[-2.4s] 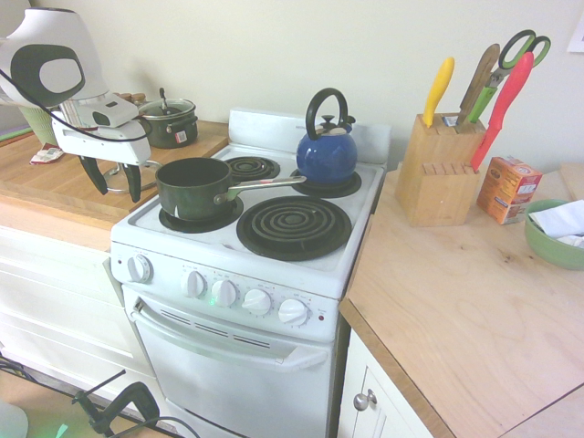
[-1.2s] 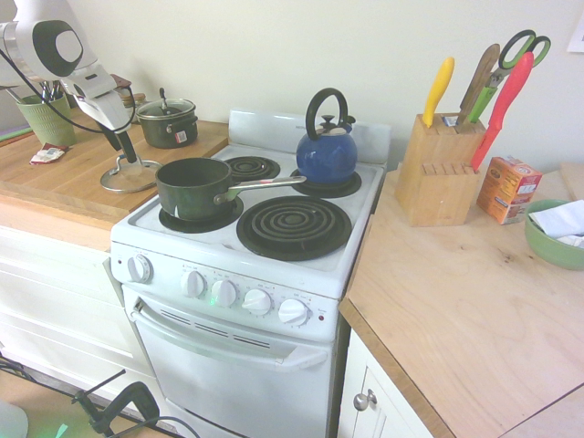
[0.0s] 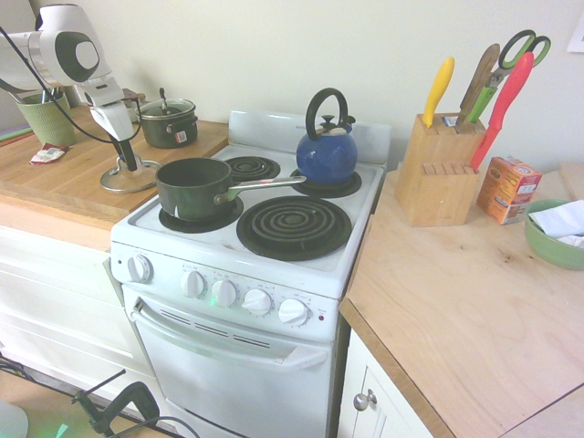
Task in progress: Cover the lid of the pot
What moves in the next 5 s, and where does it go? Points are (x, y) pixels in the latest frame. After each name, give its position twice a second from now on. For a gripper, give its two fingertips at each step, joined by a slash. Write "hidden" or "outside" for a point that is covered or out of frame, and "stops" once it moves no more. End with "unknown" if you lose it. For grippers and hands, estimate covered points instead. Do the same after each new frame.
glass pot lid: (132, 176) (132, 176) (132, 176) (133, 157) (149, 140) (171, 129) (140, 126) (142, 128) (158, 119) (156, 150) (176, 162)
gripper: (133, 168)/(124, 159) (131, 166)/(126, 162) (130, 165)/(129, 164) (131, 147)/(131, 147) (145, 121)/(145, 121) (177, 111)/(177, 111) (136, 111)/(136, 111) (139, 117)/(139, 117) (158, 102)/(158, 102) (154, 137)/(154, 137) (174, 144)/(174, 144)

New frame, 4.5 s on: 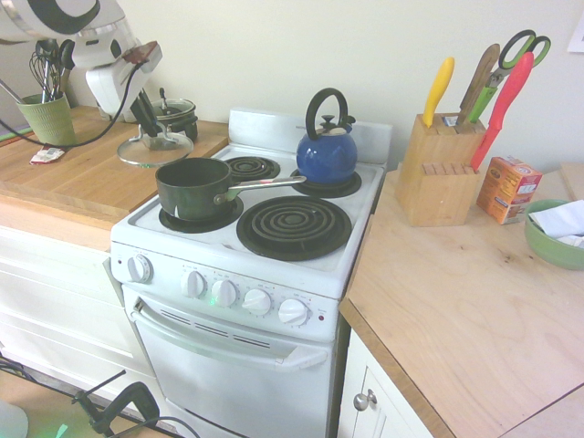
glass pot lid: (155, 149) (175, 162) (195, 165) (197, 163) (200, 165) (198, 164) (196, 163) (193, 163) (189, 169) stops
gripper: (154, 135)/(154, 135) (172, 145)/(172, 145) (194, 149)/(194, 149) (198, 149)/(198, 149) (198, 153)/(198, 153) (198, 153)/(198, 153) (192, 156)/(192, 156) (190, 151)/(190, 151) (190, 155)/(190, 155) (191, 152)/(191, 152) (189, 158)/(189, 158)

